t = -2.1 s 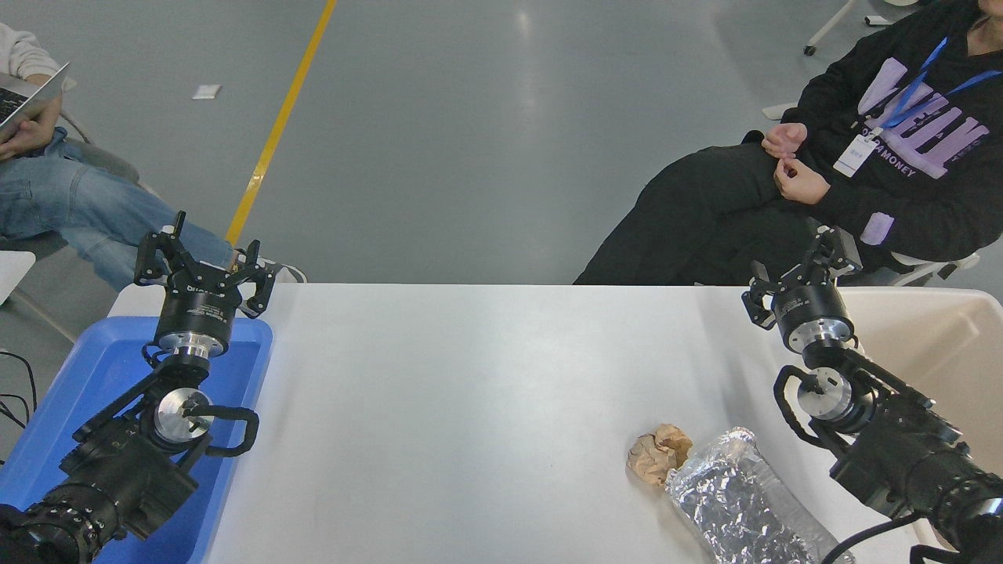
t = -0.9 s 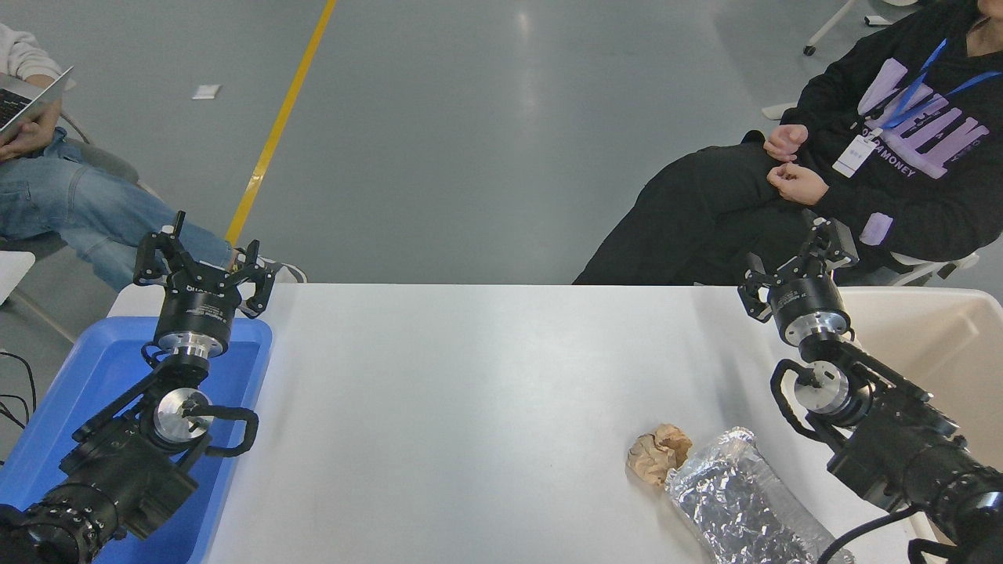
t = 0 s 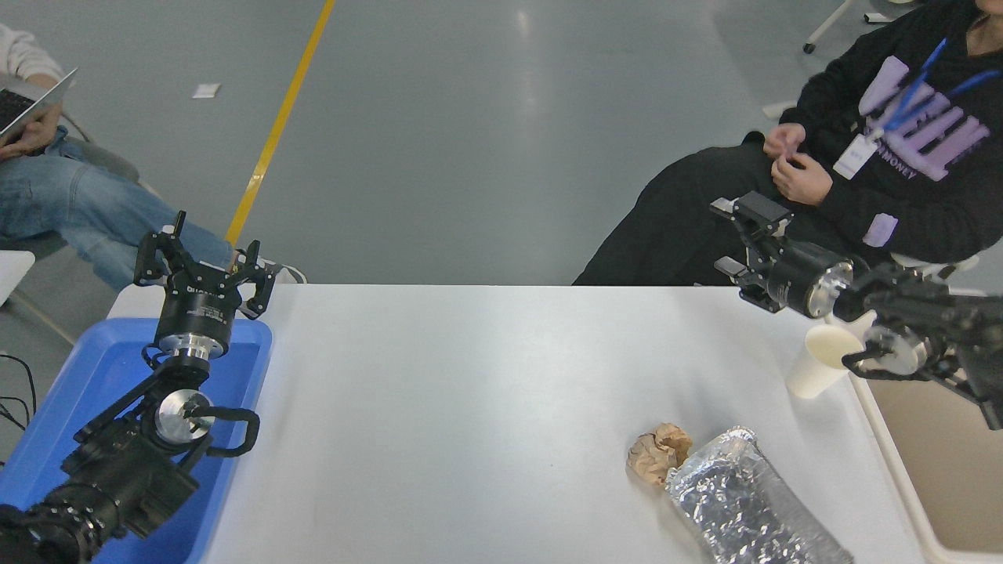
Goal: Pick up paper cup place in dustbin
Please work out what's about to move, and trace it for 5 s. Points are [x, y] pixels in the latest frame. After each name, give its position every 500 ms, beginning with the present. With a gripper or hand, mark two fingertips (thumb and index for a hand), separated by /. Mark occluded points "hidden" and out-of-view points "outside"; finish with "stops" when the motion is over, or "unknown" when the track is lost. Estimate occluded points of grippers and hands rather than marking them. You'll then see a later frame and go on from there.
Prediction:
robot's right gripper: [717, 205]/[719, 259] [694, 229]/[737, 270] [792, 276]/[886, 286] [814, 263]/[923, 255] [829, 277]/[934, 275] [847, 286]/[938, 288] [843, 328]/[922, 342] [843, 346]/[899, 369] [854, 374]/[854, 374] [840, 378]/[840, 378] [852, 361]/[852, 361]

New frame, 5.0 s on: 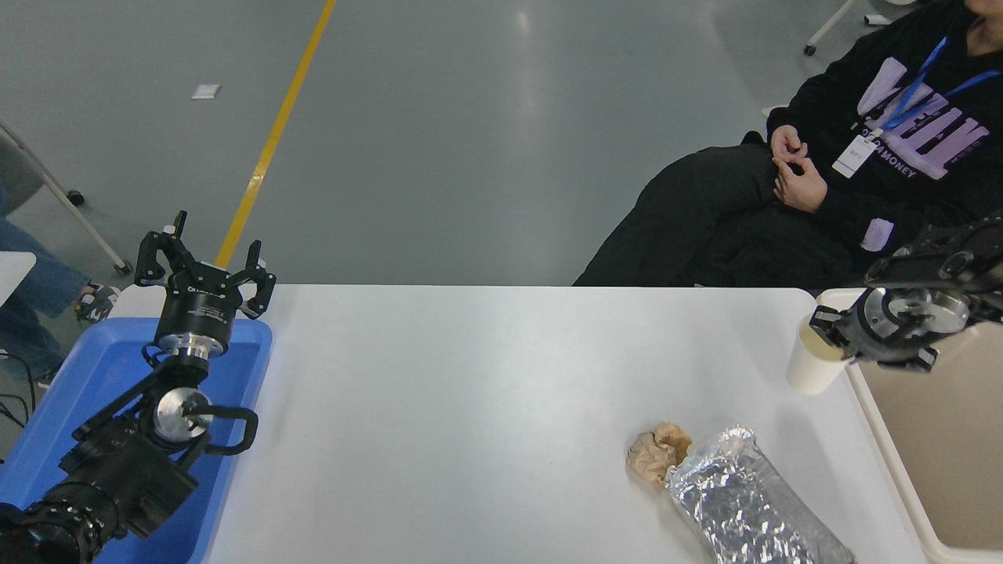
white paper cup: [823, 354] [794, 319] [780, 285] [792, 261] [865, 251] [958, 308] hidden hidden hidden hidden hidden
right hand of person in black: [804, 161]/[779, 161] [799, 162]/[780, 161] [802, 161]/[777, 163] [801, 161]/[778, 164] [800, 162]/[780, 165] [798, 161]/[779, 163] [797, 160]/[780, 161] [796, 160]/[783, 160] [788, 161]/[777, 161] [784, 166]/[771, 171] [783, 168]/[768, 175]
robot's right gripper: [852, 360]/[852, 360] [827, 318]/[827, 318] [821, 282]/[821, 282] [826, 258]/[826, 258] [902, 238]/[902, 238] outside outside outside outside outside [964, 339]/outside

